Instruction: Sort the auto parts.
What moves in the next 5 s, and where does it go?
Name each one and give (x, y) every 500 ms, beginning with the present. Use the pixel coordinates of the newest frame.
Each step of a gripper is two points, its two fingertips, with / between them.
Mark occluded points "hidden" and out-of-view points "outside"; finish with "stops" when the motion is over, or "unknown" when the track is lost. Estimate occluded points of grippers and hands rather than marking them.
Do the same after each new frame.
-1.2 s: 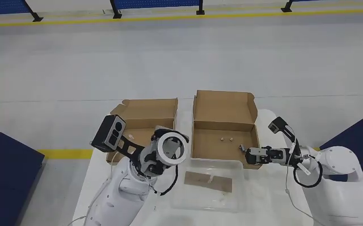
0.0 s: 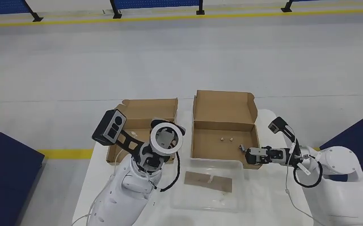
silver metal ring: (166, 138) (176, 138) (177, 138) (175, 134) (170, 125) (166, 123) (161, 128) (155, 133) (148, 132) (147, 136) (148, 139)
robot's left gripper: (173, 126)/(172, 128) (183, 127)/(183, 128) (179, 131)/(180, 132) (171, 134)/(172, 134) (170, 123)/(171, 124) (164, 117)/(165, 118) (150, 131)/(151, 131) (153, 133)/(154, 133) (149, 138)/(150, 138) stops

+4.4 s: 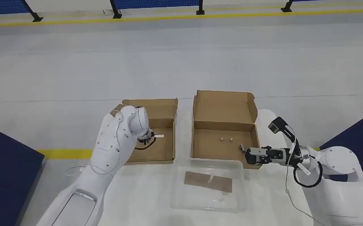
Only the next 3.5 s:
silver metal ring: (147, 135) (148, 138) (149, 141) (151, 144) (152, 144) (152, 144) (152, 144) hidden
robot's left gripper: (147, 139)/(148, 139) (147, 137)/(148, 137) (148, 142)/(149, 142) (149, 144)/(150, 144) (145, 144)/(155, 140) (142, 138)/(166, 128) (152, 132)/(174, 121) (157, 143)/(167, 136)

